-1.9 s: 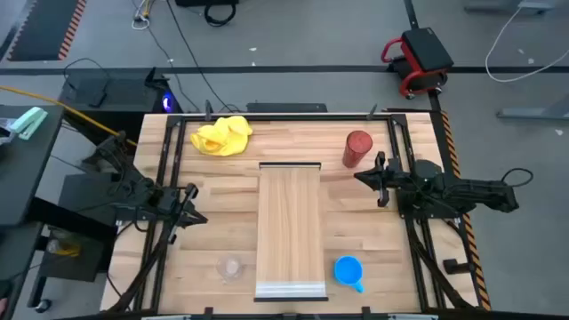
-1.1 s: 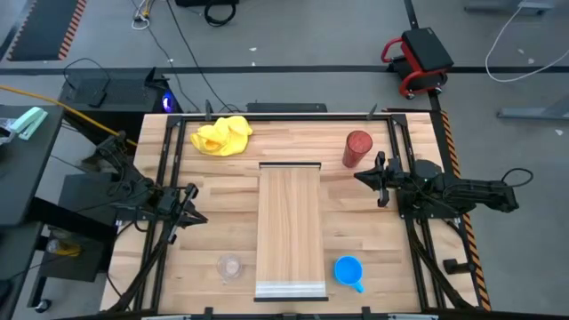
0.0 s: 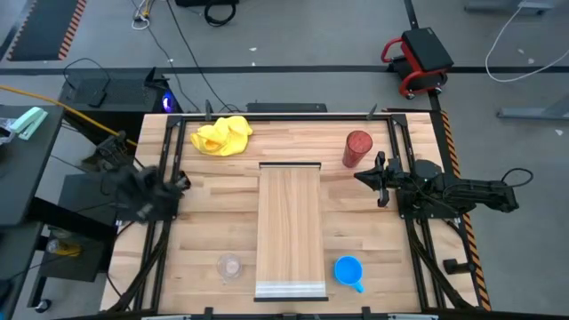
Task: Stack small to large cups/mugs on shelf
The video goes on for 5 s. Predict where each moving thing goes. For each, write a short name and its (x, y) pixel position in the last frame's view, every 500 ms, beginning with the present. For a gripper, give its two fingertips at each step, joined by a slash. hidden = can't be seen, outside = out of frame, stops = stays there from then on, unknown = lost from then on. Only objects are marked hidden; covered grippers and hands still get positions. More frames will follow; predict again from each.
small clear plastic cup: (229, 267) (229, 267) (229, 267) (229, 267) (229, 267) (229, 267) (229, 267) (229, 267) (229, 265) (230, 250) (232, 224)
robot's left gripper: (181, 192)/(180, 193) (156, 162)/(154, 163) (159, 185)/(158, 187) (196, 197)/(196, 199) (204, 239)/(204, 243) (216, 251)/(217, 260) (225, 246)/(227, 255) (222, 248)/(224, 257) (225, 250)/(226, 256) (226, 238)/(227, 239) (228, 212)/(228, 213)

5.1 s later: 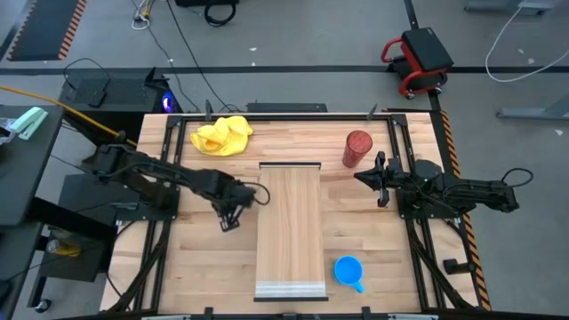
small clear plastic cup: (232, 219) (225, 206) stops
robot's left gripper: (226, 208)/(227, 209) (221, 195)/(221, 195) (221, 195)/(222, 198) (221, 196)/(221, 197) (221, 196)/(221, 197) (221, 196)/(222, 197) (221, 196)/(222, 197) (220, 194)/(223, 198) (220, 184)/(225, 190) stops
robot's right gripper: (353, 175)/(353, 174) (353, 175)/(353, 174) (353, 175)/(353, 174) (353, 175)/(353, 174) (353, 175)/(353, 174) (353, 175)/(353, 174) (365, 163)/(365, 162) (380, 155)/(380, 155) (389, 153)/(388, 153) (395, 151)/(395, 150) (393, 176)/(393, 176)

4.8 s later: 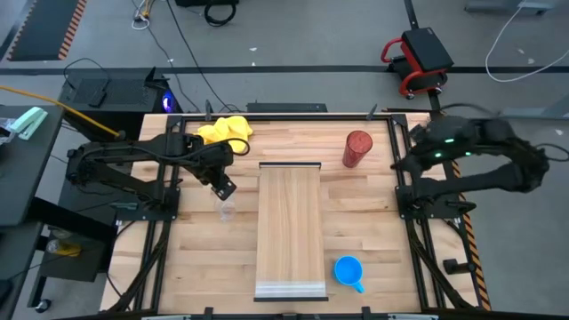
tall red tumbler: (357, 148) (357, 148) (357, 148) (357, 148) (357, 148) (357, 148) (358, 148) (360, 148) (356, 181) (350, 222) (327, 243)
robot's right gripper: (390, 170)/(390, 170) (391, 169)/(391, 169) (385, 148)/(386, 148) (369, 134)/(370, 134) (366, 135)/(371, 133) (363, 138)/(368, 135) (363, 139)/(366, 137) (366, 138)/(366, 138) (373, 141)/(373, 141) (362, 203)/(362, 203) (331, 228)/(331, 227)

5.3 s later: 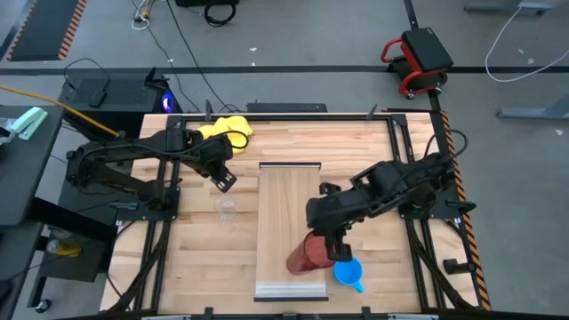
tall red tumbler: (311, 252) (308, 256) (312, 263) (307, 266) (307, 266) (310, 266) (312, 266) (311, 264) stops
robot's left gripper: (221, 172)/(226, 176) (222, 172)/(227, 176) (226, 171)/(230, 175) (226, 171)/(230, 175) (226, 171)/(230, 175) (226, 171)/(230, 175) (237, 180)/(240, 184) (249, 204)/(251, 209) (252, 222)/(253, 227) (271, 248)/(272, 254) (267, 258)/(266, 265)
robot's right gripper: (315, 235)/(314, 235) (311, 239)/(311, 239) (313, 246)/(313, 245) (308, 250)/(308, 249) (307, 249)/(306, 247) (309, 253)/(307, 249) (306, 257)/(305, 254) (300, 254)/(299, 250) (301, 254)/(300, 250) (305, 245)/(304, 241) (352, 226)/(352, 225)

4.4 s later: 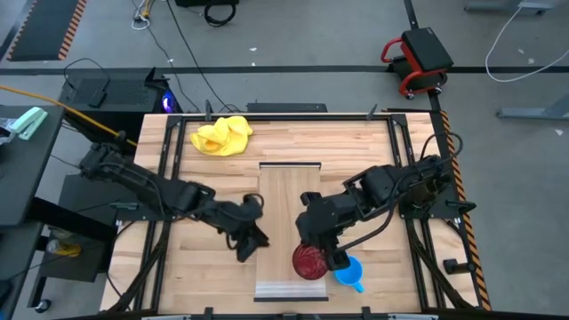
tall red tumbler: (310, 260) (310, 260) (310, 260) (310, 260) (303, 260) (303, 260) (298, 261) stops
robot's left gripper: (268, 241)/(269, 247) (268, 257)/(268, 263) (270, 255)/(269, 261) (284, 256)/(284, 262) (285, 257)/(286, 263) (276, 255)/(277, 260) (280, 253)/(281, 258) (281, 253)/(281, 256) (279, 256)/(280, 259) (274, 251)/(275, 254) (249, 220)/(250, 223)
robot's right gripper: (304, 249)/(303, 245) (345, 218)/(346, 216) (347, 261)/(347, 261) (329, 264)/(329, 264) (318, 265)/(318, 265) (320, 260)/(320, 260) (313, 265)/(313, 265) (313, 257)/(313, 257) (310, 261)/(310, 261) (313, 259)/(314, 259) (368, 249)/(369, 248)

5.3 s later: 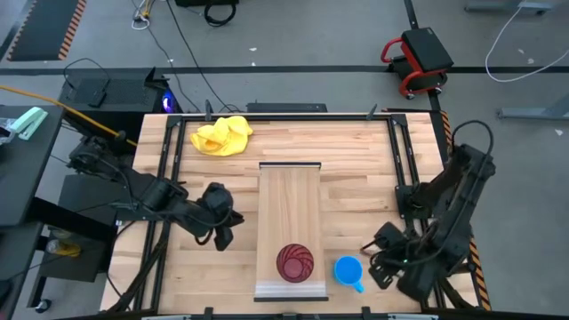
blue mug: (349, 272) (347, 272) (346, 272) (346, 271) (349, 264) (353, 258) (356, 237) (344, 208) (323, 198) (310, 211) (303, 219)
robot's left gripper: (243, 217)/(244, 220) (239, 215)/(241, 218) (238, 216)/(239, 219) (238, 216)/(240, 219) (238, 216)/(240, 219) (238, 216)/(239, 219) (238, 215)/(239, 217) (239, 211)/(240, 214) (239, 210)/(240, 212) (240, 208)/(241, 210) (246, 195)/(247, 196)
robot's right gripper: (375, 262)/(379, 259) (358, 265)/(363, 261) (358, 268)/(363, 266) (354, 265)/(359, 263) (356, 260)/(358, 258) (356, 253)/(357, 253) (378, 224)/(378, 224) (357, 189)/(357, 189) (324, 183)/(324, 183) (315, 196)/(315, 196) (303, 205)/(303, 205)

